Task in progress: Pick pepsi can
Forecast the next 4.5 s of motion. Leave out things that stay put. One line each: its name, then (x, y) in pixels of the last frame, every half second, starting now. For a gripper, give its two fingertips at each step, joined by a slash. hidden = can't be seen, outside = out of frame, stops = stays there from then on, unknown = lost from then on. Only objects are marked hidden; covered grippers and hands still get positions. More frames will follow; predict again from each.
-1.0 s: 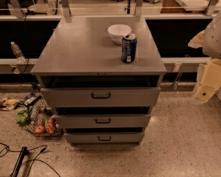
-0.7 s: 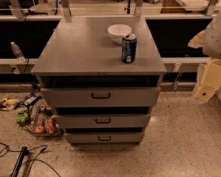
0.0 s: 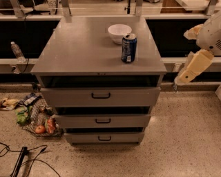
blue pepsi can: (129, 48) (129, 48) (129, 48) (129, 48) (129, 48) (129, 48) (129, 48) (129, 45) (129, 38) (131, 31)
robot gripper: (177, 82)/(185, 35) (165, 76)/(177, 35) (161, 71)/(177, 34) (149, 63)/(166, 33) (137, 54)/(155, 32) (127, 55)/(147, 35) (122, 55)/(139, 37) (121, 48)/(128, 37) (121, 41)/(127, 32) (123, 33)/(129, 24)

